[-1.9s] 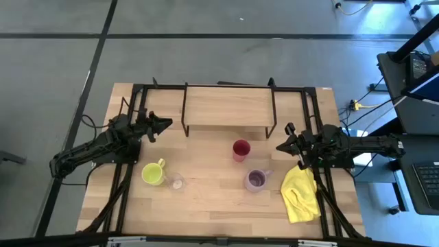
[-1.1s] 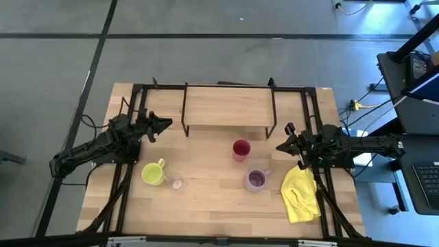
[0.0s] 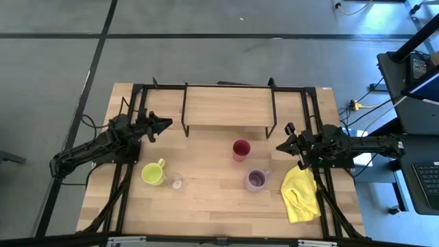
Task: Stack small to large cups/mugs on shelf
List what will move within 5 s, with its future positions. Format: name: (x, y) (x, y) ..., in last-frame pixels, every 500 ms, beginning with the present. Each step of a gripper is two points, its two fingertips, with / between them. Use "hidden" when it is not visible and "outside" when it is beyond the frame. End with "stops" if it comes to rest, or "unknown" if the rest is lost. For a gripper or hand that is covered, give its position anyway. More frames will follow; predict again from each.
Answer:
robot's left gripper: (173, 121)/(173, 123) (173, 121)/(173, 123) (173, 121)/(173, 123) (170, 114)/(171, 116) (164, 105)/(165, 107) (162, 103)/(163, 106) (162, 103)/(163, 104) (163, 103)/(162, 104) (162, 103)/(161, 104) (161, 102)/(160, 103) (155, 100)/(155, 102)
robot's right gripper: (277, 149)/(276, 148) (283, 139)/(283, 138) (284, 138)/(284, 137) (284, 138)/(284, 137) (284, 138)/(284, 138) (284, 138)/(283, 138) (284, 138)/(283, 138) (284, 138)/(283, 138) (284, 138)/(283, 138) (283, 134)/(283, 133) (283, 125)/(283, 124)

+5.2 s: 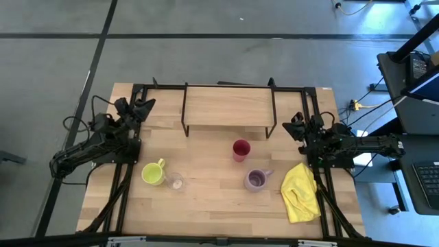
robot's right gripper: (283, 124)/(283, 124) (283, 124)/(283, 124) (285, 123)/(285, 123) (308, 122)/(308, 121) (325, 117)/(325, 116) (350, 124)/(350, 123) (278, 102)/(278, 101) (272, 76)/(273, 75) (257, 84)/(257, 83) (253, 76)/(254, 75) (280, 78)/(281, 77)

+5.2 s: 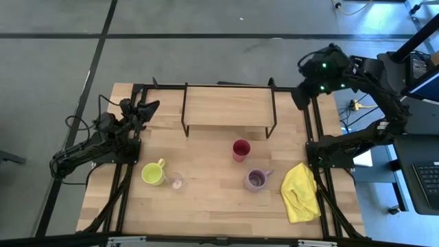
robot's left gripper: (160, 102)/(160, 104) (160, 102)/(160, 104) (163, 109)/(162, 110) (159, 107)/(157, 109) (161, 101)/(160, 102) (171, 101)/(171, 103) (158, 113)/(160, 116) (139, 133)/(139, 136) (150, 129)/(152, 132) (170, 140)/(171, 142) (187, 137)/(190, 140)
robot's right gripper: (291, 94)/(291, 94) (273, 102)/(273, 102) (268, 101)/(267, 100) (265, 92)/(265, 92) (265, 82)/(265, 81) (265, 81)/(265, 81) (268, 53)/(268, 53) (253, 65)/(253, 65) (255, 61)/(255, 61) (258, 58)/(257, 58) (260, 51)/(260, 51)

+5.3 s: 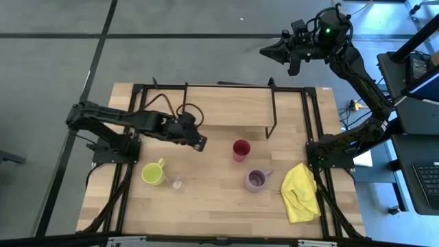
red plastic cup: (241, 150) (241, 150) (241, 150) (241, 150) (241, 150) (242, 150) (240, 153) (240, 154) (230, 140) (209, 99) (201, 102)
robot's left gripper: (198, 137)/(201, 139) (219, 142)/(222, 143) (230, 150)/(233, 151) (234, 146)/(238, 147) (233, 143)/(237, 144) (233, 145)/(237, 147) (232, 147)/(236, 148) (233, 148)/(233, 148) (217, 132)/(217, 132) (200, 91)/(200, 91) (194, 95)/(194, 95)
robot's right gripper: (260, 51)/(260, 51) (258, 55)/(258, 54) (258, 59)/(258, 58) (258, 61)/(258, 61) stops

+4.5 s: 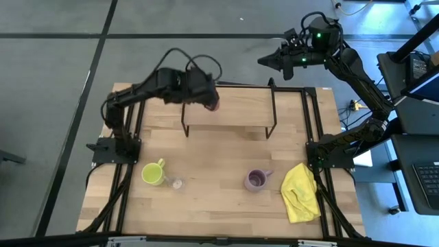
red plastic cup: (209, 99) (201, 102) (199, 102) (197, 102) stops
robot's left gripper: (201, 92)/(201, 92) (194, 95)/(194, 95) (183, 89)/(183, 89) (188, 92)/(188, 92) (187, 93)/(187, 93) (189, 96)/(189, 96) (188, 94)/(188, 94) (188, 94)/(190, 94) (183, 94)/(186, 95) (191, 134)/(193, 136) (204, 167)/(206, 170)
robot's right gripper: (258, 61)/(258, 61) (258, 64)/(258, 63) (257, 63)/(257, 63) (254, 64)/(254, 64) (254, 65)/(254, 64) (256, 70)/(256, 69) (256, 69)/(256, 69) (256, 69)/(256, 69) (256, 68)/(256, 68) (252, 101)/(252, 101) (255, 131)/(255, 131)

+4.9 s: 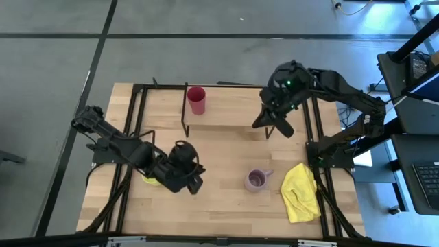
purple ribbed mug: (257, 180) (257, 180) (256, 181) (256, 181) (256, 182) (256, 184) (253, 179) (247, 161) (240, 137) (241, 124) (242, 110)
robot's left gripper: (203, 167)/(205, 169) (204, 167)/(206, 170) (203, 167)/(205, 170) (206, 176)/(207, 179) (206, 175)/(208, 178) (207, 173)/(208, 176) (207, 172)/(209, 175) (205, 171)/(207, 174) (205, 169)/(207, 171) (207, 165)/(209, 168) (207, 165)/(209, 168)
robot's right gripper: (253, 129)/(253, 129) (272, 147)/(272, 147) (261, 166)/(261, 165) (259, 173)/(260, 170) (257, 177)/(258, 174) (257, 174)/(257, 172) (253, 169)/(253, 168) (248, 152)/(248, 150) (246, 122)/(246, 120) (250, 105)/(251, 104) (247, 96)/(248, 95)

